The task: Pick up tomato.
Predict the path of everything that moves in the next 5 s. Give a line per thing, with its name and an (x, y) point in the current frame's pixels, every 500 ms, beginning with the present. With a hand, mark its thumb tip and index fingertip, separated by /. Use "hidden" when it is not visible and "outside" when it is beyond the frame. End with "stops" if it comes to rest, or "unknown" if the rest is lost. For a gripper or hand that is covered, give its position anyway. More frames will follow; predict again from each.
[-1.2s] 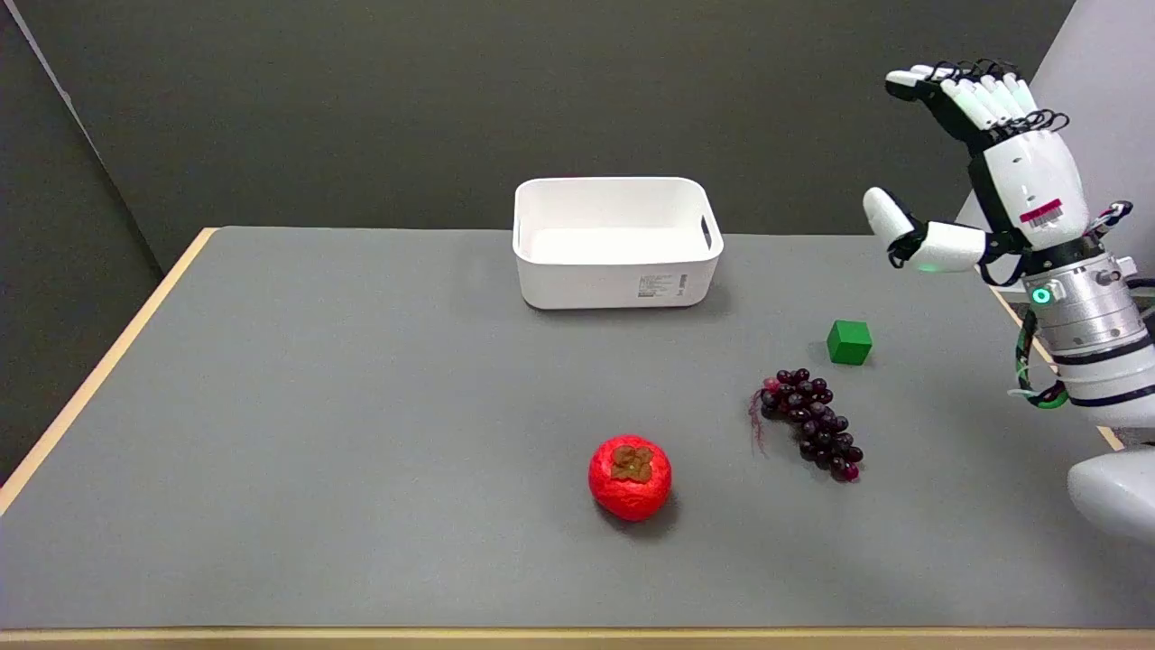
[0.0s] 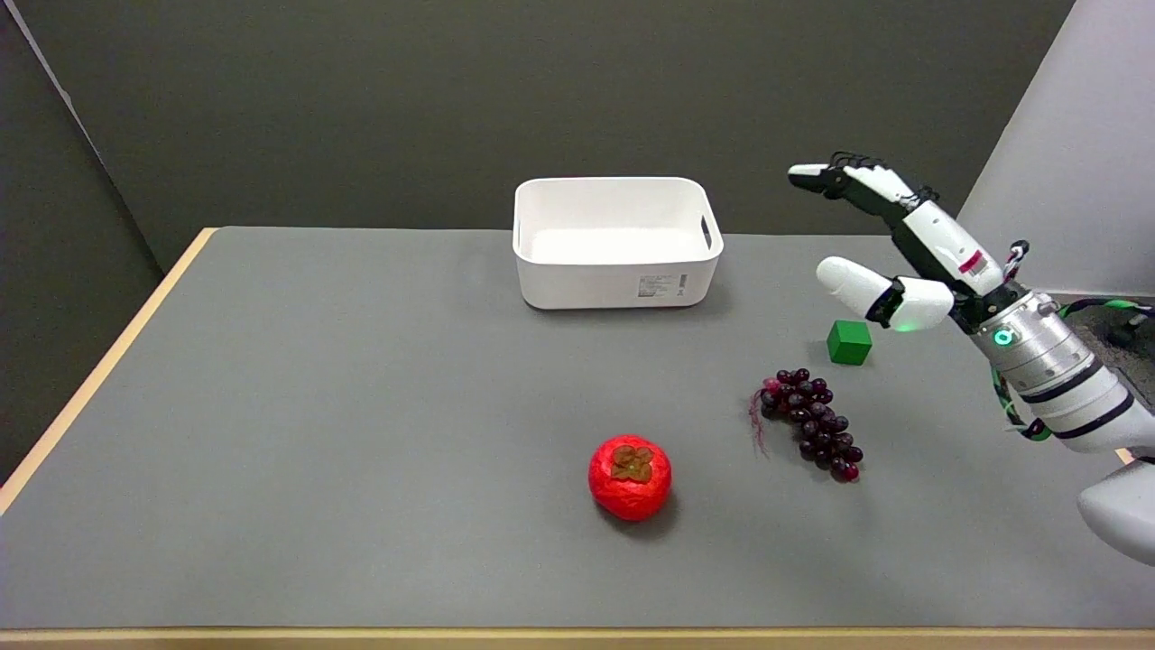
white robot hand: (821, 267)/(792, 175) (744, 320)/(707, 231) (676, 374)/(633, 286) (651, 429)/(610, 334) (653, 477)/(603, 382) (633, 505)/(578, 409) (614, 524)/(558, 428) (619, 520)/(565, 429) (624, 514)/(571, 428) (630, 511)/(579, 431) (639, 521)/(599, 434)

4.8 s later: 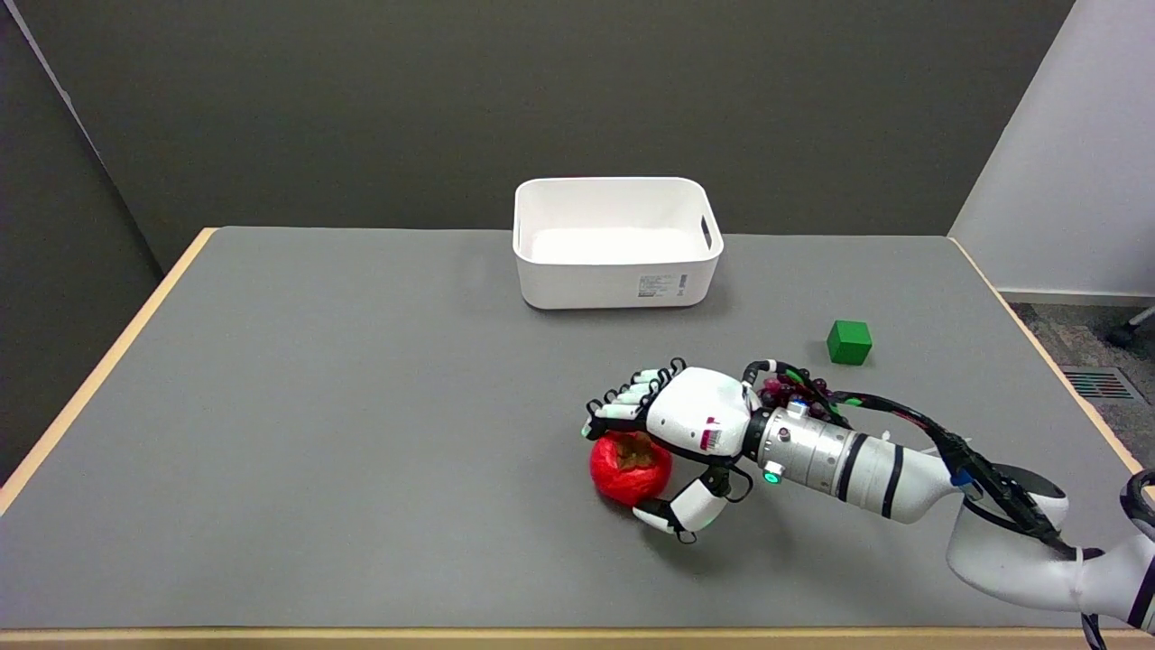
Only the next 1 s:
red tomato: (630, 466) (644, 477) (650, 422)
white robot hand: (635, 509)/(587, 433) (644, 540)/(617, 435) (647, 487)/(626, 379)

